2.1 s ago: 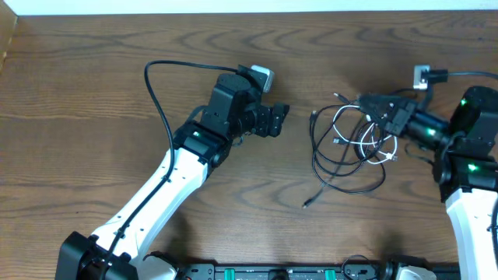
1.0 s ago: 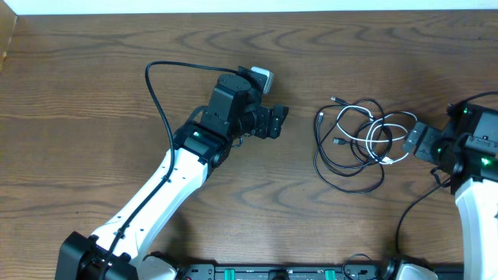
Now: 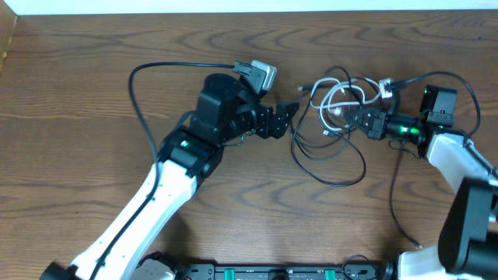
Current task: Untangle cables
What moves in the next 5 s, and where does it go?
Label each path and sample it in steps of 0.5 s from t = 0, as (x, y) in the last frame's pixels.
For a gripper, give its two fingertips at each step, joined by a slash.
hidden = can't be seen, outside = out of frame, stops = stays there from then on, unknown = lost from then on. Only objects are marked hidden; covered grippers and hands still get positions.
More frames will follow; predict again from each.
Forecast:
short black cable: (379, 140) (338, 114) (330, 117) (324, 121) (308, 124) (317, 136) (318, 148) (309, 146) (300, 144) (308, 160) (308, 161)
long black cable: (325, 135) (303, 124) (297, 134) (289, 137) (274, 136) (274, 136) (274, 142) (270, 145) (262, 147) (261, 155) (260, 151)
white cable: (342, 99) (315, 82) (311, 91) (302, 96) (286, 100) (292, 109) (301, 118) (295, 113) (275, 109) (278, 128) (278, 119)
robot's left gripper: (269, 89)/(298, 105) (267, 85)/(294, 101) (282, 88)/(304, 106) (281, 90)/(282, 91) (274, 94)/(275, 95) (287, 101)/(288, 103) (290, 99)/(290, 101) (275, 84)/(277, 89) (260, 80)/(263, 86) (271, 88)/(275, 96) (249, 99)/(261, 110)
robot's right gripper: (345, 113)/(345, 113) (325, 102)/(325, 102) (311, 112)/(311, 112) (318, 103)/(328, 96) (321, 93)/(341, 80) (318, 103)/(339, 90) (340, 126)/(370, 127) (391, 143)/(429, 151) (379, 134)/(414, 141) (321, 127)/(337, 111) (319, 125)/(339, 111)

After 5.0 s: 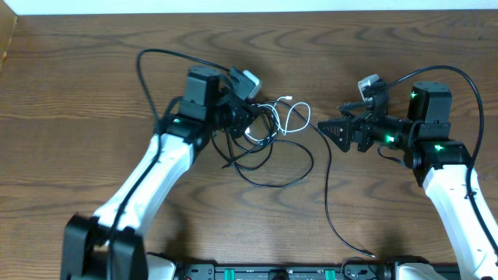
short black cable: (308, 161) (307, 158) (306, 155) (305, 153) (304, 153) (305, 152) (324, 155) (323, 160) (314, 156) (301, 139) (266, 130)
long black cable: (260, 151) (262, 151) (263, 151) (263, 150) (262, 149) (262, 149) (272, 150) (266, 155) (264, 156) (271, 149) (282, 143)
white cable: (278, 119) (278, 119) (278, 119) (279, 119) (279, 119) (278, 119) (300, 122) (296, 139) (294, 149) (304, 146) (319, 144)
robot's left gripper: (249, 99)/(261, 110) (258, 123)/(270, 135) (258, 130)/(273, 146) (262, 119)/(280, 135) (271, 132)/(287, 149) (273, 139)/(280, 147) (282, 117)/(283, 118) (278, 98)/(279, 100) (307, 104)/(308, 106) (272, 88)/(274, 89) (177, 62)/(179, 63)
robot's right gripper: (319, 125)/(339, 111) (319, 124)/(341, 110) (319, 124)/(342, 110) (319, 124)/(342, 110) (319, 124)/(342, 110) (321, 123)/(342, 111) (322, 122)/(339, 112) (312, 124)/(332, 110) (283, 130)/(306, 111) (296, 139)/(319, 133) (330, 135)/(355, 137)

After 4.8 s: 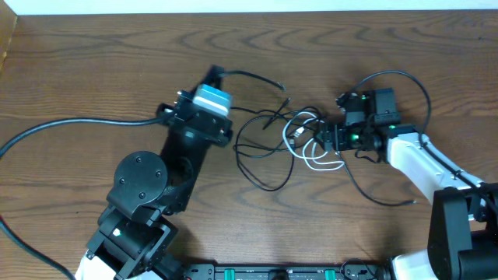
short black cable: (293, 129) (226, 132) (175, 134) (151, 148) (131, 161) (159, 157) (186, 154) (195, 154) (198, 153) (202, 153) (204, 150)
long black cable: (275, 144) (291, 142) stops
white cable: (310, 144) (333, 143) (327, 145) (323, 149) stops
robot's left gripper: (218, 67)/(221, 68) (105, 70)/(108, 70) outside/(1, 95) outside outside (85, 100)/(87, 100) (187, 113)/(188, 113) (220, 130)/(222, 131) (231, 133)/(238, 139) (234, 145)/(246, 160) (239, 146)/(245, 156)
robot's right gripper: (316, 135)/(340, 134) (340, 134)/(365, 138) (339, 135)/(365, 139) (339, 135)/(365, 139) (338, 135)/(363, 139) stops

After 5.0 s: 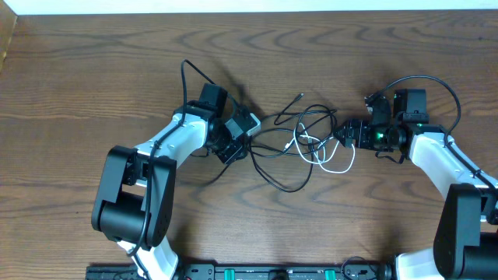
short black cable: (204, 150) (204, 138) (181, 118) (84, 135) (26, 159) (20, 169) (28, 185) (33, 197) stops
robot's left gripper: (239, 146)/(245, 156) (233, 140)/(239, 148) (221, 119)/(222, 120) (96, 126)/(98, 125) (28, 176)/(30, 175) (17, 185)/(46, 164) outside (25, 101)/(68, 98) (184, 90)/(212, 108) (252, 126)/(268, 154) (268, 141)/(278, 169)
robot's right gripper: (335, 133)/(360, 137) (335, 132)/(360, 136) (335, 132)/(360, 136) (335, 132)/(360, 136) (334, 130)/(360, 135) (333, 127)/(359, 131) (333, 125)/(359, 129) (331, 123)/(356, 126) (329, 114)/(351, 113) (331, 109)/(356, 106) (333, 117)/(360, 115)

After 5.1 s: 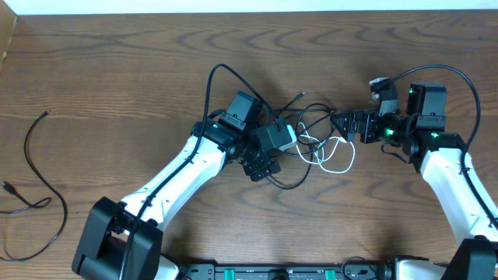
long black cable: (291, 141) (289, 140) (289, 139) (289, 139) (290, 139) (291, 138) (261, 137) (245, 144) (231, 154) (233, 153) (236, 149)
white cable: (320, 149) (319, 149) (317, 146) (324, 144) (349, 136) (375, 128) (372, 126) (384, 133) (401, 141) (417, 157) (420, 158)
robot's left gripper: (270, 143)/(279, 171) (274, 161)/(274, 162) (270, 147)/(270, 149) (272, 147)/(273, 148) (252, 136)/(252, 137) (189, 119)/(190, 120) (133, 123)/(134, 123) (92, 133)/(94, 133) (91, 131)/(92, 131) (91, 131)/(92, 131) (80, 126)/(81, 125)
robot's right gripper: (330, 120)/(357, 116) (306, 146)/(326, 127) (299, 155)/(317, 132) (289, 160)/(296, 150) (322, 131)/(322, 131) (447, 109)/(447, 109) (464, 111)/(464, 111) outside outside outside outside

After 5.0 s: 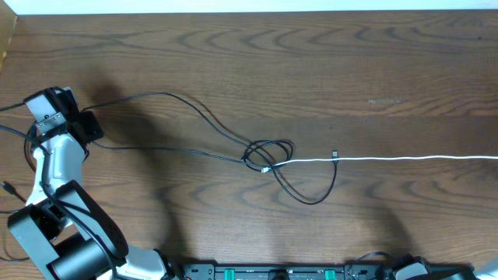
long black cable: (236, 149) (270, 146) (284, 122) (263, 110) (228, 116) (205, 121) (199, 126) (242, 139) (280, 156) (293, 166) (297, 171)
white cable: (420, 158) (420, 133) (417, 124) (424, 140) (415, 157) (410, 163) (409, 162) (396, 141) (371, 128) (370, 125) (371, 121)
robot's left gripper: (80, 126)/(81, 125) (164, 95)/(165, 95) (225, 24)/(226, 25) (184, 13)/(184, 14) (88, 23)/(89, 24) (37, 37)/(38, 38) (45, 38)/(46, 38) (175, 28)/(175, 28) (310, 108)/(309, 109) (324, 125)/(324, 126) (350, 153)/(350, 154)
robot's right gripper: outside outside outside outside outside outside outside outside (490, 85)/(490, 85) (485, 73)/(485, 73) (492, 42)/(492, 42)

